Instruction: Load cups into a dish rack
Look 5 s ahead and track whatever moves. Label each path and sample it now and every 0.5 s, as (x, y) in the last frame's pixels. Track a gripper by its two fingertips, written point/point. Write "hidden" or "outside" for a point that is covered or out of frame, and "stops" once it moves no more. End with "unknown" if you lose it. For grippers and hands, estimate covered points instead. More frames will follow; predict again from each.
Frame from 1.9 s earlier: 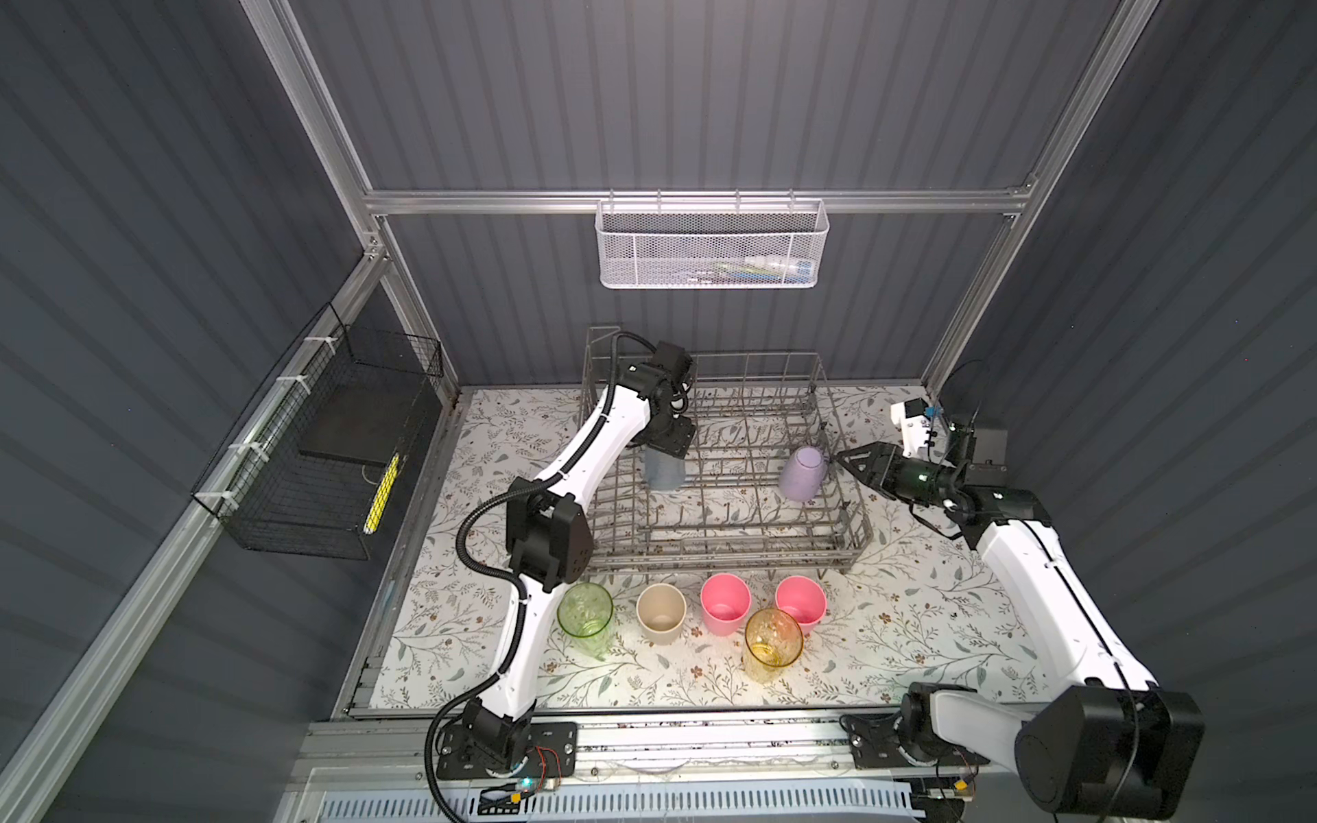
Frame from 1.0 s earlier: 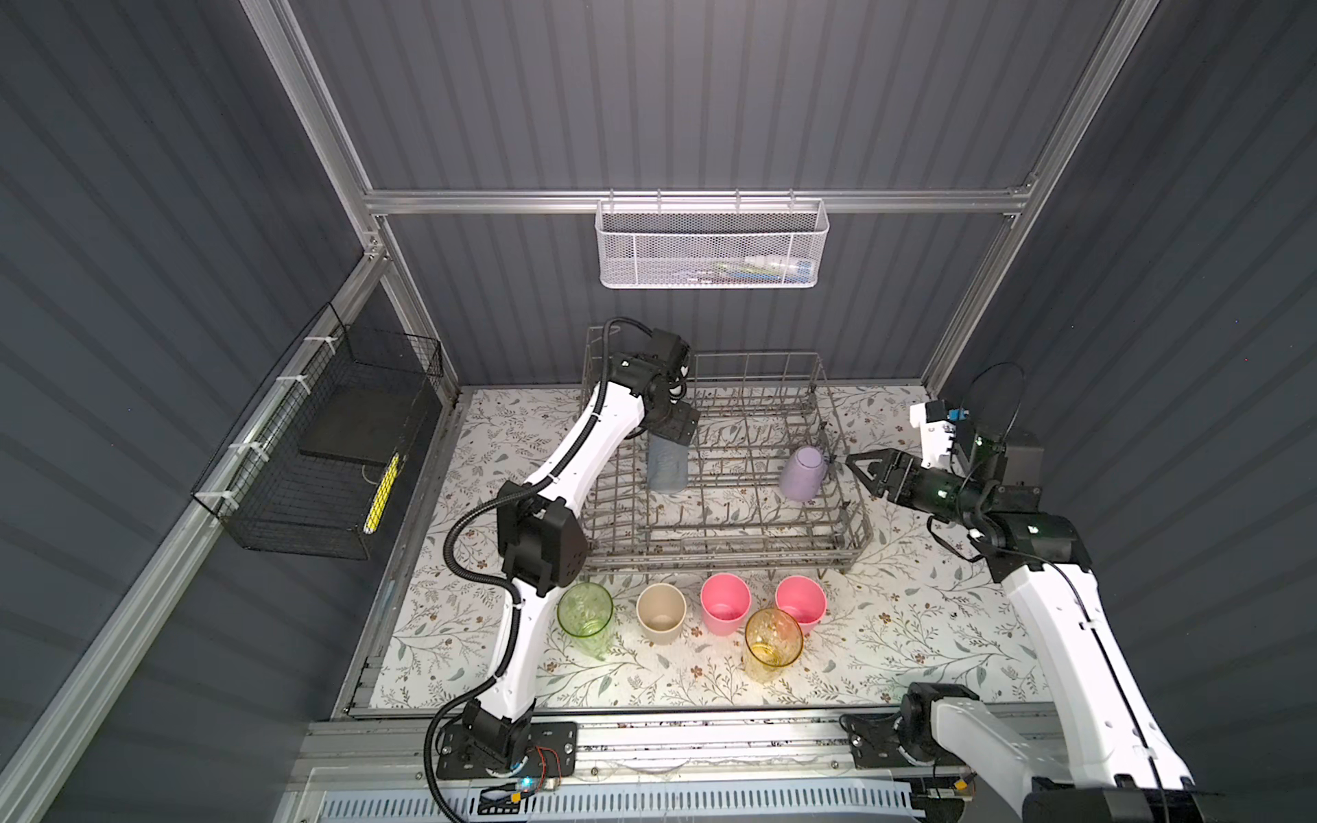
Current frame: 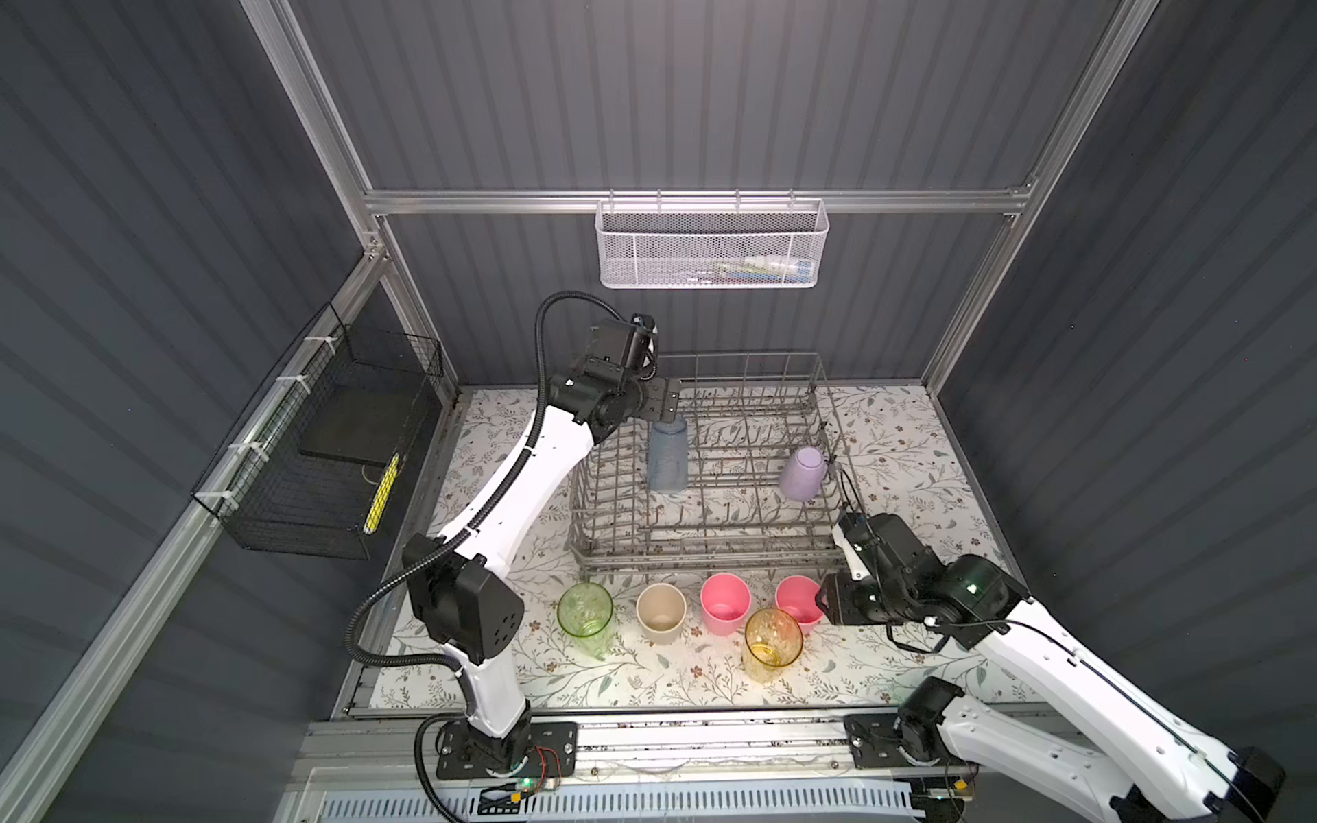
pink plastic cup: (798, 603) (798, 603) (801, 605) (824, 601) (830, 556) (785, 476) (755, 430) (746, 414) stops
robot's left gripper: (624, 386)/(673, 395) (623, 386)/(673, 396) (624, 389)/(673, 398) (624, 389)/(673, 398) (624, 389)/(673, 398) (647, 388)/(693, 395) (692, 388)/(718, 398) (712, 398)/(730, 411) (727, 409)/(741, 422) stops
robot's right gripper: (818, 598)/(842, 598) (812, 603)/(828, 605) (818, 605)/(822, 605) (842, 604)/(842, 604) (895, 558)/(896, 558) (821, 475)/(822, 475) (776, 427)/(776, 427) (770, 421)/(770, 421) (765, 418)/(765, 419) stops

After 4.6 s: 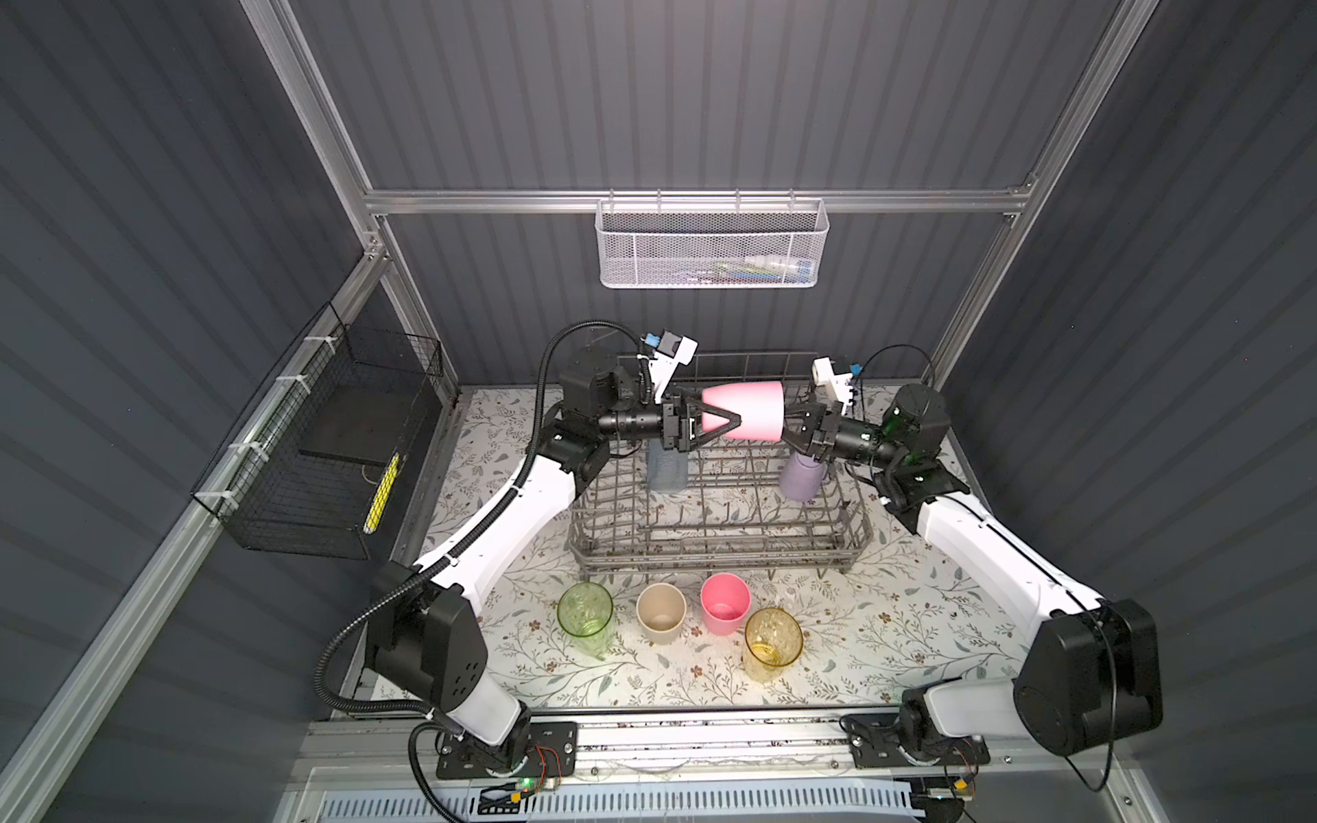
pink plastic cup: (743, 411) (741, 413) (747, 418) (741, 415) (696, 439) (665, 481) (663, 498) (665, 513) (667, 522) stops
robot's left gripper: (729, 408)/(741, 420) (727, 413)/(737, 422) (730, 415)/(740, 425) (722, 415)/(737, 425) (665, 436)/(694, 444) (635, 473)/(667, 483) (640, 496)/(671, 508) (647, 501)/(677, 516) (650, 506)/(681, 525) (648, 494)/(691, 518) (633, 445)/(684, 469)
robot's right gripper: (761, 419)/(761, 419) (757, 422)/(757, 422) (762, 421)/(761, 425) (820, 418)/(820, 425) (855, 437)/(862, 445) (853, 439)/(861, 447) (850, 447)/(858, 455) (849, 452)/(857, 460) (847, 452)/(855, 461) (848, 453)/(856, 462) (818, 504)/(835, 500)

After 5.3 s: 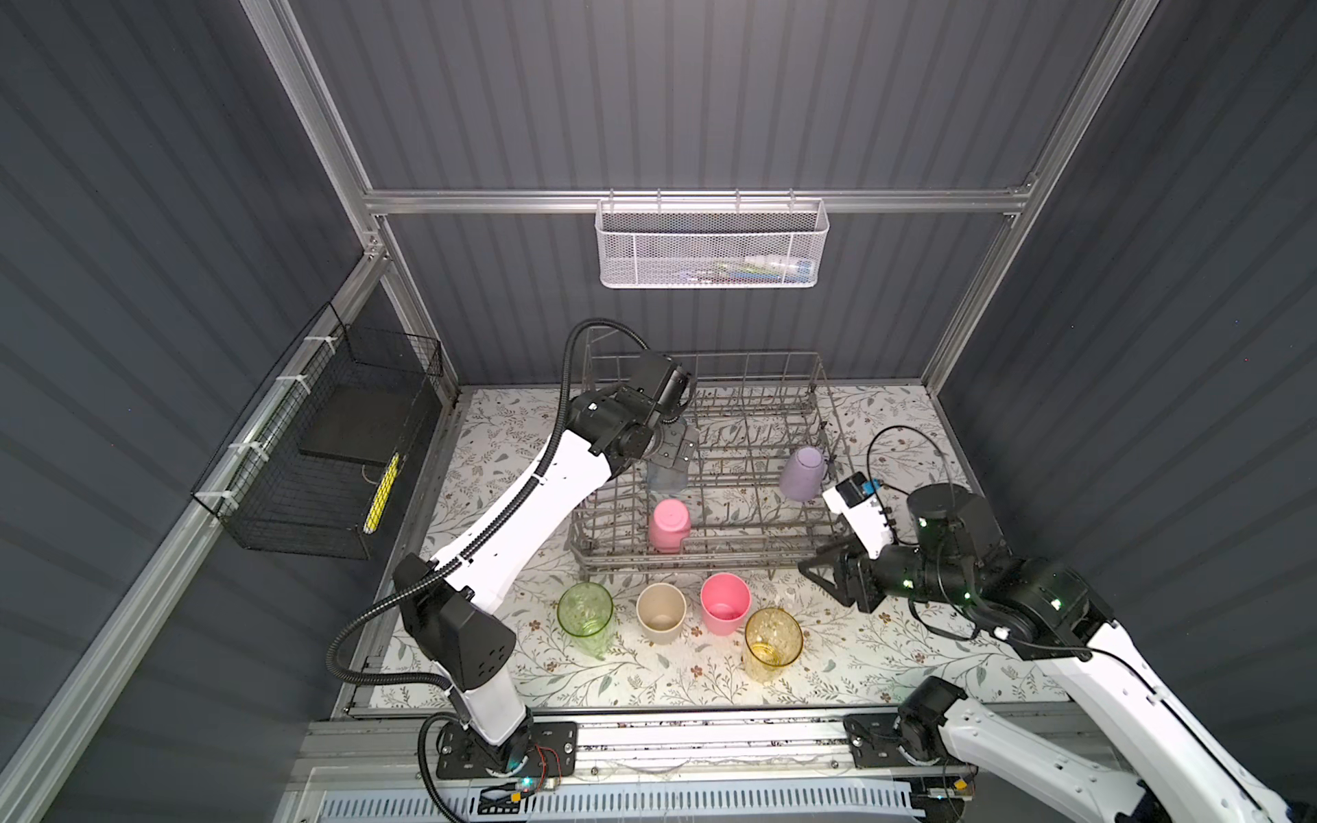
tall translucent yellow cup: (772, 642) (772, 642) (772, 642) (772, 642) hidden (781, 573) (772, 495) (765, 450) (759, 438) stops
robot's left gripper: (628, 426)/(681, 445) (611, 410)/(667, 421) (612, 416)/(668, 426) (611, 420)/(666, 430) (605, 416)/(662, 425) (616, 421)/(671, 430) (682, 416)/(723, 427) (715, 425)/(741, 442) (727, 429)/(746, 444) stops
robot's right gripper: (800, 565)/(816, 552) (756, 639)/(769, 618) (742, 657)/(756, 634) (746, 653)/(755, 640) (763, 647)/(764, 646) (806, 577)/(807, 575) (795, 493)/(795, 492) (797, 443)/(797, 443) (788, 438)/(788, 438) stops

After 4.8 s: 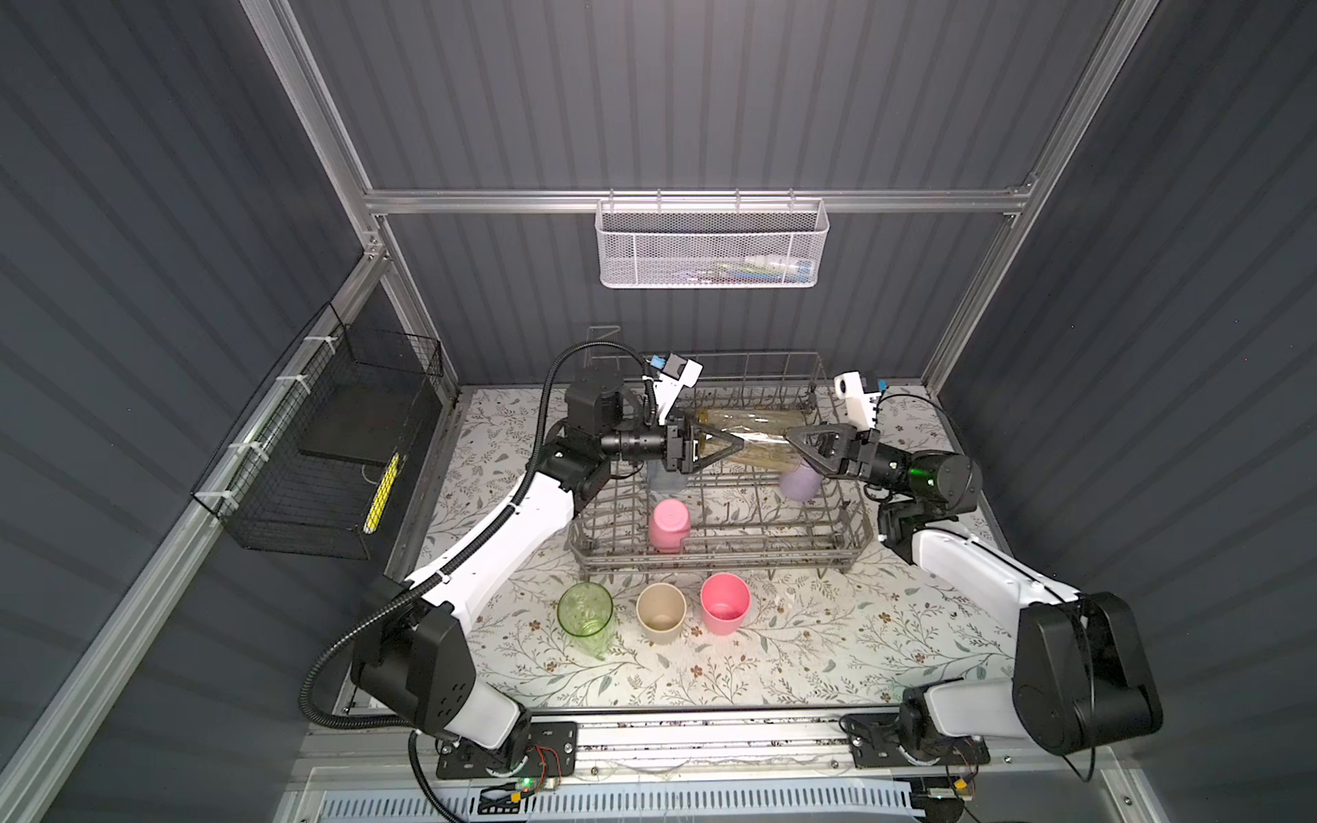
robot's left gripper: (731, 432)/(743, 444) (731, 432)/(744, 444) (733, 433)/(744, 445) (731, 430)/(744, 442) (714, 399)/(739, 408) (712, 425)/(743, 437) (702, 426)/(733, 440) (706, 435)/(736, 450) (712, 442)/(740, 457) (714, 443)/(744, 459) (720, 425)/(757, 445)
robot's right gripper: (784, 437)/(783, 437) (784, 438)/(783, 438) (784, 440)/(782, 440) (810, 437)/(801, 438) (859, 430)/(864, 429) (868, 468)/(882, 470) (864, 470)/(877, 472) (860, 472)/(874, 474) (855, 473)/(868, 475) stops

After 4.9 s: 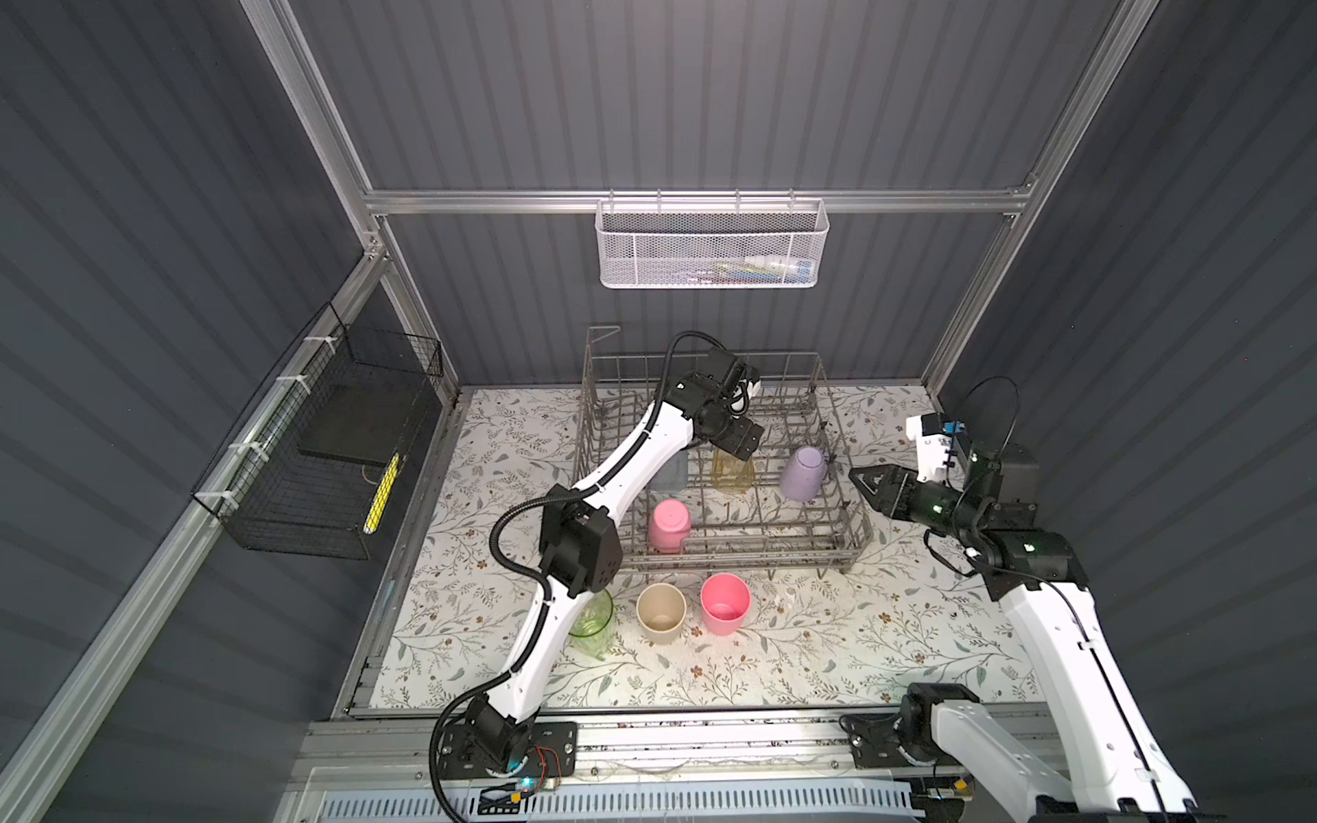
pink plastic cup: (724, 603) (724, 603) (724, 603) (724, 603) hidden hidden (784, 516) (767, 489) (754, 453) (752, 440) (751, 440)
robot's left gripper: (720, 428)/(756, 447) (714, 392)/(755, 413) (673, 371)/(723, 390) (653, 379)/(706, 397) (649, 386)/(702, 404) (649, 387)/(702, 405) (649, 387)/(702, 405) (660, 393)/(702, 406) (710, 412)/(733, 430) (732, 432)/(749, 448) (735, 429)/(750, 445)
robot's right gripper: (851, 472)/(863, 475) (830, 485)/(843, 484) (765, 580)/(776, 565) (722, 631)/(733, 610) (713, 637)/(722, 616) (718, 628)/(718, 627) (735, 596)/(735, 595) (777, 485)/(778, 485) (776, 437)/(776, 437) stops

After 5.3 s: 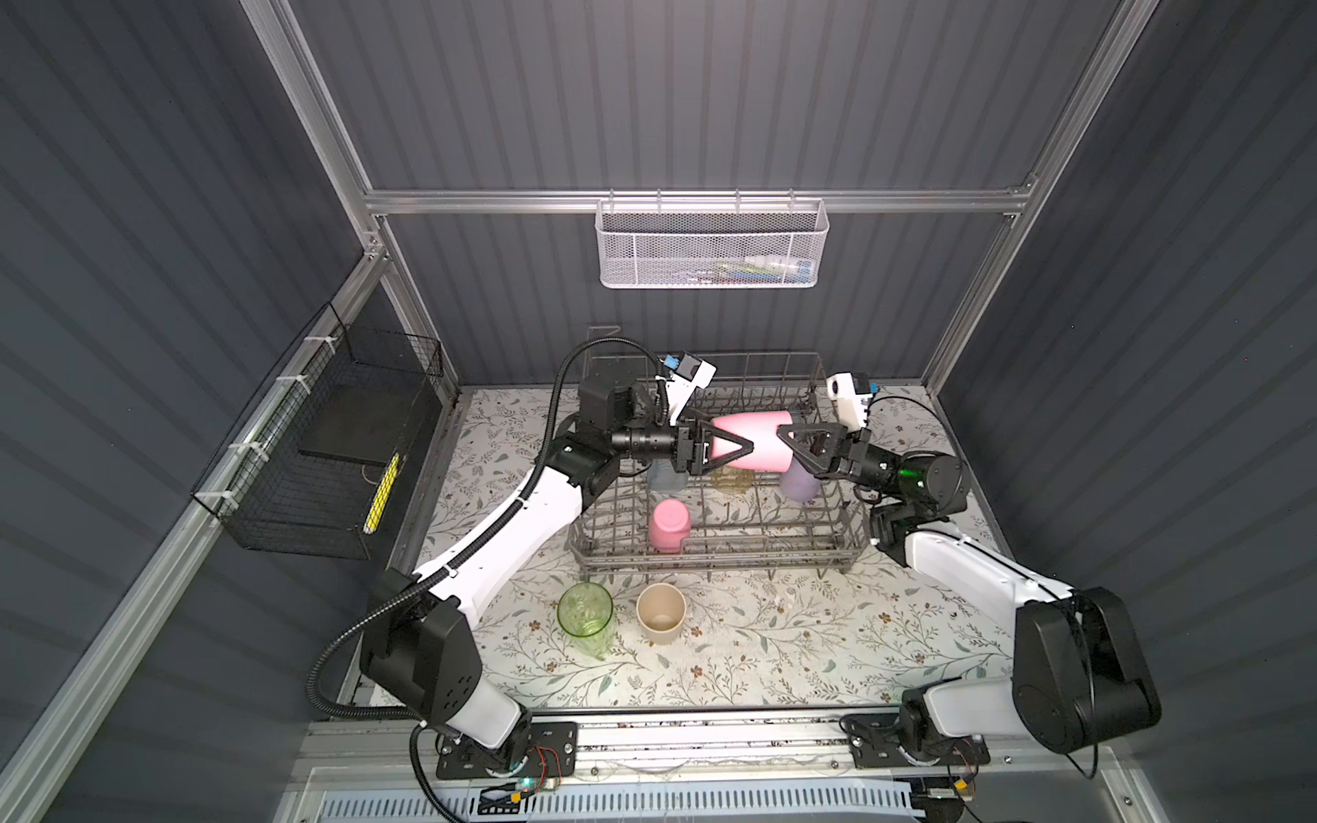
pink plastic cup: (751, 440) (744, 431) (732, 417) (729, 449) (729, 484) (733, 497) (735, 505) (738, 513) (738, 520) stops
robot's left gripper: (738, 431)/(751, 445) (735, 431)/(750, 444) (711, 406)/(735, 421) (711, 448)/(741, 463) (709, 468)/(738, 488) (719, 479)/(747, 498) (724, 490)/(751, 511) (725, 496)/(751, 519) (728, 502)/(754, 528) (720, 510)/(753, 542) (710, 471)/(752, 504)
robot's right gripper: (776, 434)/(776, 435) (783, 432)/(776, 435) (827, 438)/(827, 438) (879, 469)/(894, 472) (879, 479)/(894, 482) stops

